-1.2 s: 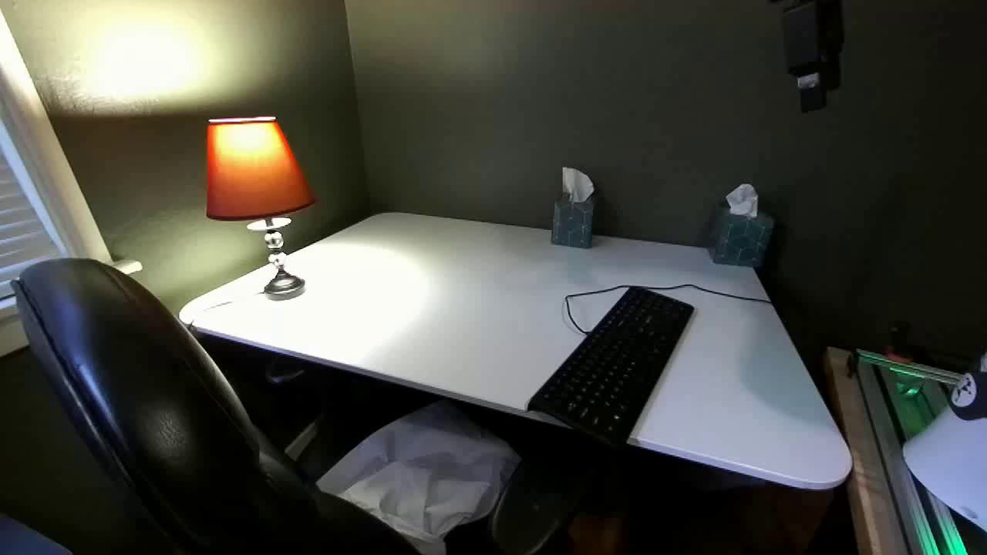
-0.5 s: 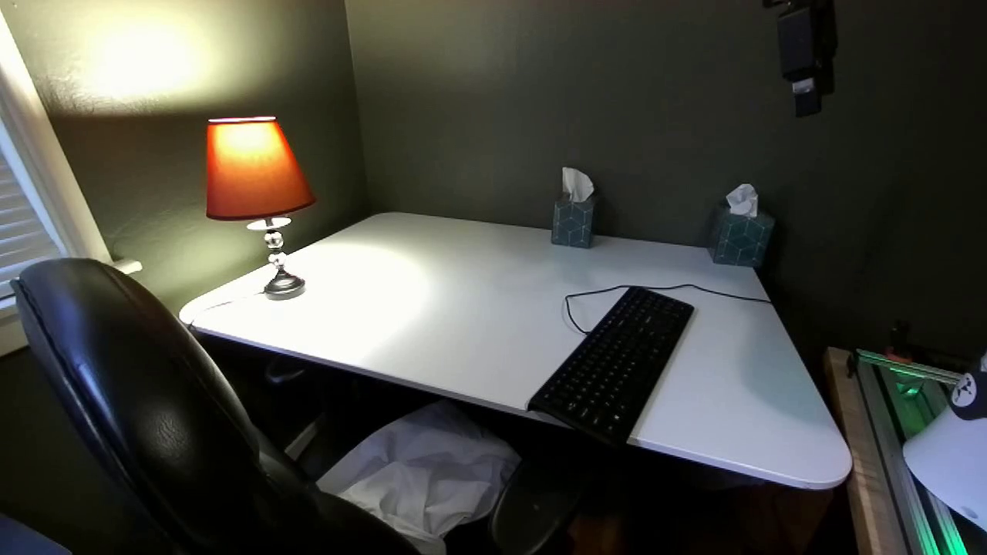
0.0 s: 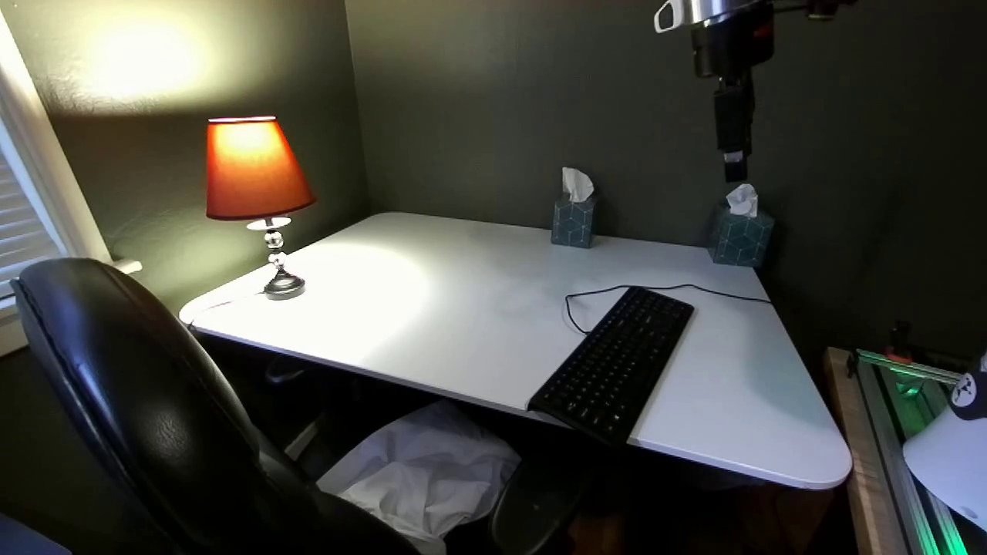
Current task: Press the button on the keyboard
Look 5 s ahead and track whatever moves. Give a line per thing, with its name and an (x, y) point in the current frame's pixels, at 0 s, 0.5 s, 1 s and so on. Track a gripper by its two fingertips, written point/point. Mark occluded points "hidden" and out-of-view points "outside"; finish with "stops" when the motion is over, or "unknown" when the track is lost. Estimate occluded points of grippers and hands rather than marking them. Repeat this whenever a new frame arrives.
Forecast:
gripper: (741, 156)/(737, 180) (693, 218)/(698, 246) (662, 264)/(665, 289) (637, 286)/(631, 309) (627, 286)/(620, 310) (601, 307)/(590, 334) (590, 344)/(584, 361) (586, 369)/(586, 369) (577, 374)/(576, 375) (569, 380)/(569, 380) (563, 385)/(562, 385)

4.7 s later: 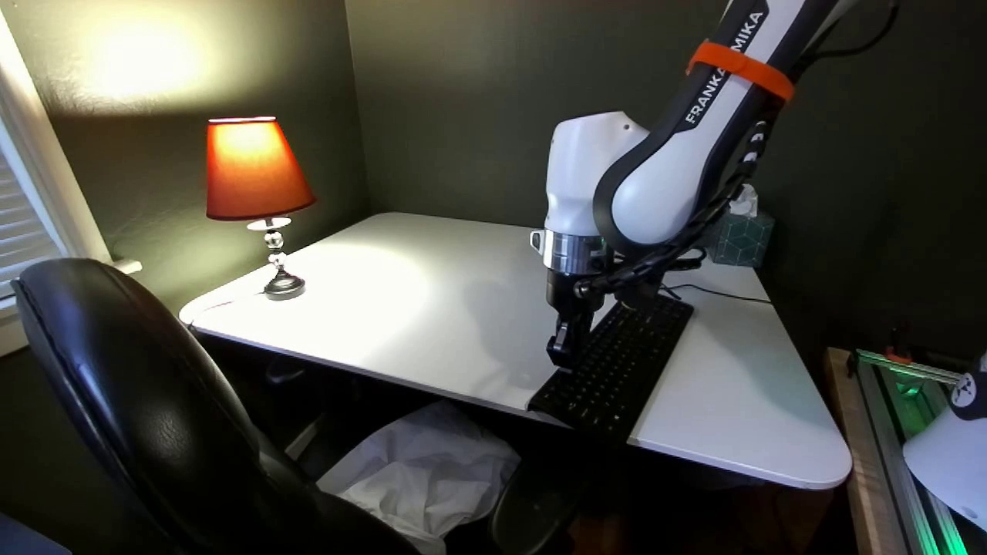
gripper: (567, 382)/(566, 382) (561, 386)/(560, 386) (557, 389)/(557, 390) (557, 392)/(557, 392) (554, 391)/(554, 392) (554, 391)/(554, 391) (555, 391)/(555, 391) (555, 391)/(555, 391) (555, 390)/(554, 390) (551, 378)/(549, 381) (558, 346)/(544, 366)

